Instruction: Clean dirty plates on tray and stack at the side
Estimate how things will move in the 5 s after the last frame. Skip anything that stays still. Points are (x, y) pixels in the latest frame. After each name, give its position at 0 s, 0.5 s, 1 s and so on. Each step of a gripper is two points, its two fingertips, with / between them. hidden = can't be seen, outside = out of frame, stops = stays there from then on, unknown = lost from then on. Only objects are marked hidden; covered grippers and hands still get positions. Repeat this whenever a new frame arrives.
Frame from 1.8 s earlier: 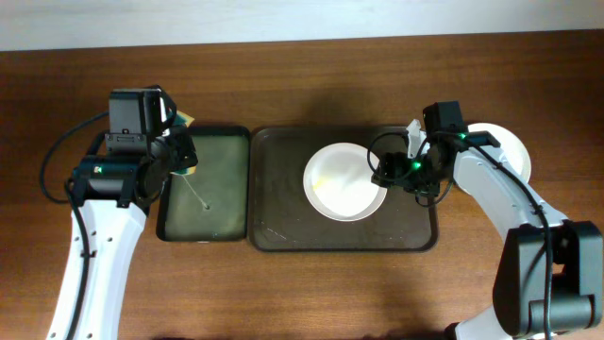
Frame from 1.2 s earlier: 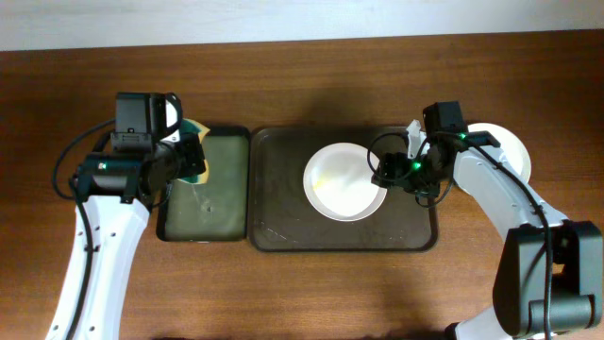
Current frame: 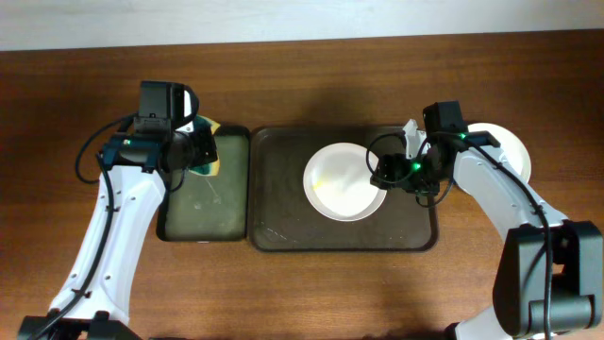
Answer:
green and yellow sponge: (205, 146) (201, 143) (197, 140) (196, 140) (202, 140) (236, 141) (291, 146) (304, 140) (315, 151) (323, 162) (319, 166)
robot's left gripper: (200, 146)/(200, 146) (191, 140)/(191, 140) (191, 139)/(191, 139) (191, 139)/(191, 139) (194, 140)/(194, 140) (232, 127)/(232, 127) (290, 144)/(290, 144) (302, 137)/(302, 137) (313, 141)/(313, 141) (323, 156)/(323, 156) (317, 163)/(317, 163)
robot's right gripper: (372, 181)/(401, 186) (372, 184)/(402, 188) (372, 182)/(402, 186) (386, 178)/(393, 179) (386, 176)/(392, 177) (376, 180)/(400, 183) (378, 184)/(397, 186) (377, 183)/(385, 184) (377, 184)/(383, 185) stops

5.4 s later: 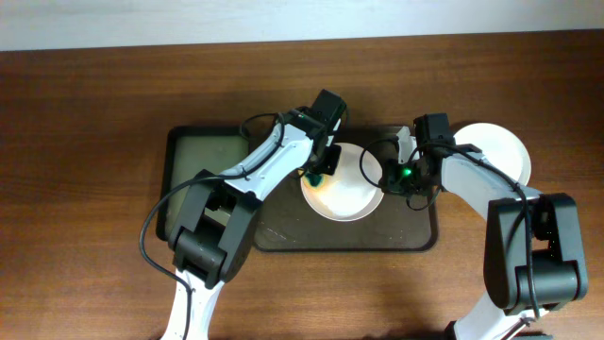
green and yellow sponge: (318, 168) (343, 178) (338, 180) (334, 181) (319, 181) (263, 177) (207, 173) (190, 169) (199, 165) stops
robot's left gripper: (321, 167)/(321, 167) (347, 176)/(347, 176) (324, 172)/(324, 172) (335, 191)/(335, 191) (300, 159)/(300, 159) (173, 157)/(173, 157) (172, 172)/(172, 172) (197, 177)/(197, 177) (201, 163)/(204, 162) (177, 151)/(218, 142) (141, 104)/(191, 94)

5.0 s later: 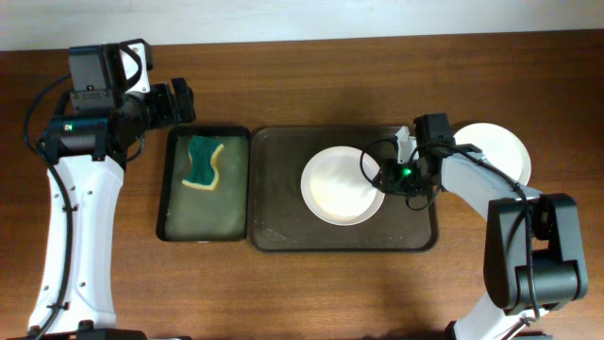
pale pink plate: (343, 185) (339, 186) (336, 187) (322, 159) (281, 159) (241, 160) (206, 162) (196, 170) (189, 175) (207, 163) (234, 143)
robot's right gripper: (374, 184)/(384, 185) (373, 184)/(384, 185) (374, 189)/(375, 189) (360, 159)/(360, 159) (306, 153)/(307, 153) (271, 151)/(271, 150) (252, 151)/(252, 151) (244, 152)/(244, 151) (220, 164)/(221, 164) (231, 159)/(231, 159) (278, 132)/(279, 131)

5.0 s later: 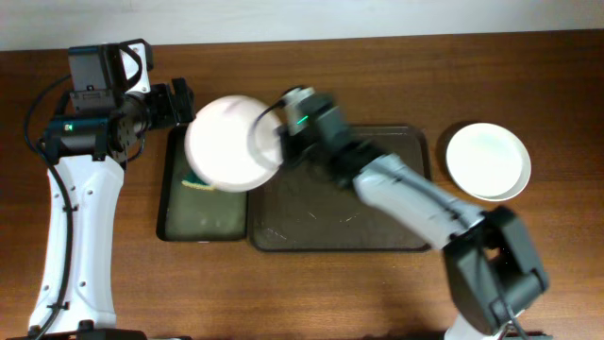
pale pink plate: (234, 143) (371, 147) (509, 151) (491, 160) stops
robot's right gripper: (278, 132)/(279, 131) (474, 141)/(474, 141) (536, 181)/(536, 181) (504, 169)/(527, 189) (413, 163)/(450, 167) (390, 168)/(427, 167) (391, 168)/(427, 166) (407, 140)/(451, 132) (445, 164)/(507, 144) (470, 206)/(556, 181) (437, 210)/(506, 191)

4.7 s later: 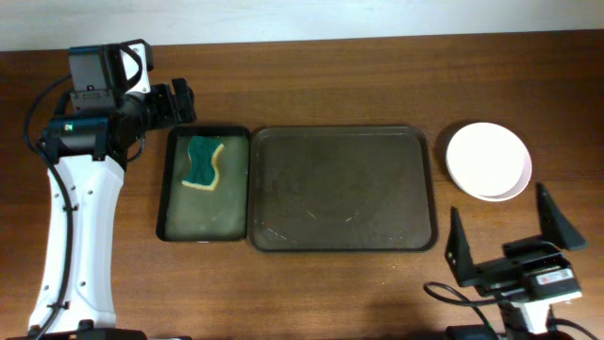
robot's left gripper: (141, 104)/(191, 95) (141, 104)/(191, 95) (141, 104)/(191, 95) (141, 104)/(191, 95) (141, 104)/(191, 95) (141, 104)/(191, 95) (141, 104)/(191, 95) (137, 105)/(188, 96) (95, 113)/(160, 105) (117, 215)/(177, 208) (107, 202)/(173, 204)
robot's right gripper: (454, 205)/(532, 183) (424, 206)/(486, 187) (402, 217)/(449, 199) stops

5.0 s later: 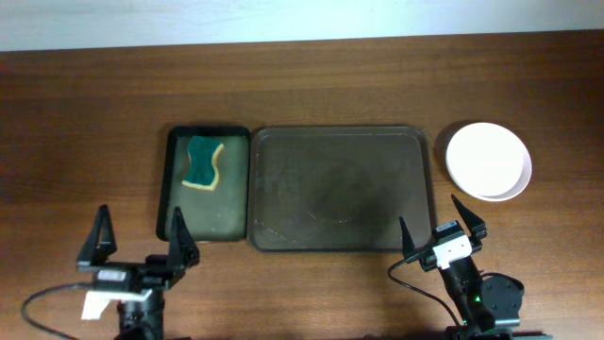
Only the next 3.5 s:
robot's left gripper: (107, 202)/(173, 204) (149, 207)/(201, 207) (157, 216)/(206, 213) stops
robot's right gripper: (402, 218)/(449, 197) (402, 218)/(449, 197) (402, 218)/(449, 197) (402, 218)/(449, 197) (402, 218)/(449, 197) (407, 214)/(455, 198) (421, 206)/(469, 202) (421, 206)/(469, 202)

